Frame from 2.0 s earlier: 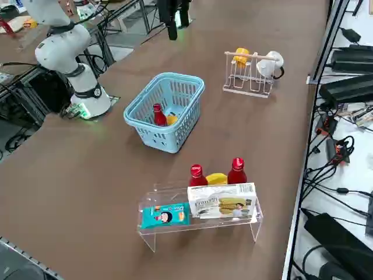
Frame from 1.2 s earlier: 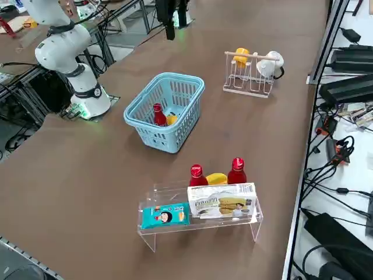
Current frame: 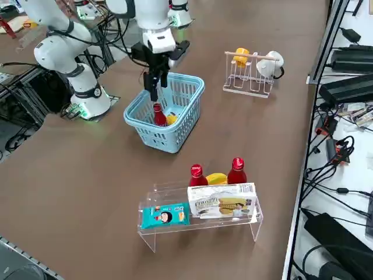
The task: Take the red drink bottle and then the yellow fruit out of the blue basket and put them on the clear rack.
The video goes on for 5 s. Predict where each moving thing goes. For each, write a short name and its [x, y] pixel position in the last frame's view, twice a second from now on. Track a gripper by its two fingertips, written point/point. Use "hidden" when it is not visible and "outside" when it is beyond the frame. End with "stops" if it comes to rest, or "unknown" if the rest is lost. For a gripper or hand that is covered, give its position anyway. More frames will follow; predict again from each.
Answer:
red cola bottle: [160, 121] [160, 121] [160, 121] [160, 121] [160, 121] [160, 121] [160, 121] [163, 111] [167, 98] [170, 85] [166, 109]
gripper: [155, 100]/[165, 86] [150, 111]/[161, 97] [152, 115]/[162, 101] [155, 120]/[164, 107] [155, 120]/[162, 109] [154, 119]/[160, 110] [155, 119]/[160, 111] [157, 116]/[160, 111] [160, 95]/[164, 89] [163, 68]/[167, 62] [159, 84]/[162, 77]

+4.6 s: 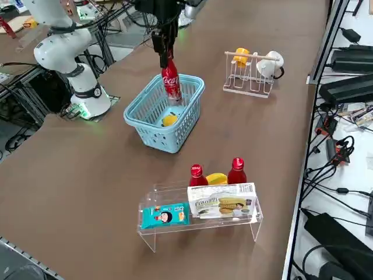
red cola bottle: [171, 82] [165, 118] [158, 154] [157, 171] [157, 180] [158, 188] stops
gripper: [164, 67]/[169, 61] [156, 95]/[158, 87] [150, 143]/[149, 134] [150, 166]/[148, 157] [152, 173]/[149, 164] [152, 180]/[149, 170] [153, 184]/[148, 165] [161, 165]/[159, 141] [164, 109]/[171, 87] [179, 90]/[188, 72] [176, 95]/[185, 80]

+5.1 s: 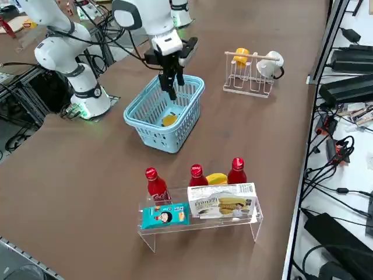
yellow lemon: [170, 121] [170, 121] [170, 121] [170, 121] [170, 121] [170, 121] [170, 121] [170, 120] [170, 119] [171, 116] [170, 102]
gripper: [174, 99]/[183, 85] [171, 110]/[179, 96] [169, 117]/[177, 104] [171, 125]/[179, 112] [172, 128]/[180, 115] [171, 129]/[179, 116] [172, 129]/[179, 118] [173, 129]/[179, 118] [172, 129]/[179, 117] [172, 124]/[179, 113] [171, 110]/[178, 98]

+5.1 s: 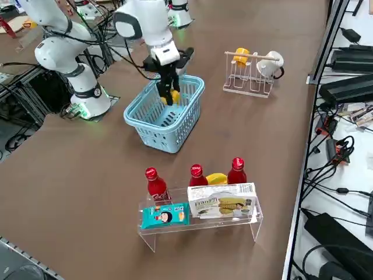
yellow lemon: [170, 97] [167, 94] [169, 106] [176, 136] [175, 156] [171, 172] [171, 178] [172, 181] [174, 184] [175, 186] [177, 188]
gripper: [170, 106]/[178, 94] [166, 95]/[174, 83] [173, 115]/[177, 101] [186, 145]/[185, 130] [186, 173]/[183, 157] [180, 184]/[176, 168] [178, 189]/[174, 173] [181, 192]/[176, 177] [182, 193]/[176, 177] [187, 189]/[181, 172] [192, 158]/[187, 142]

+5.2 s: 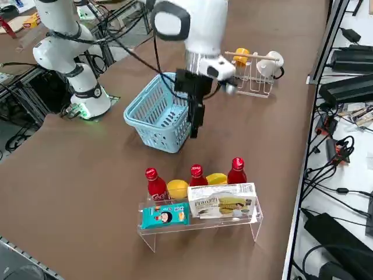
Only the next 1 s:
gripper: [193, 137]/[190, 121] [188, 100]/[194, 83] [185, 62]/[195, 49]

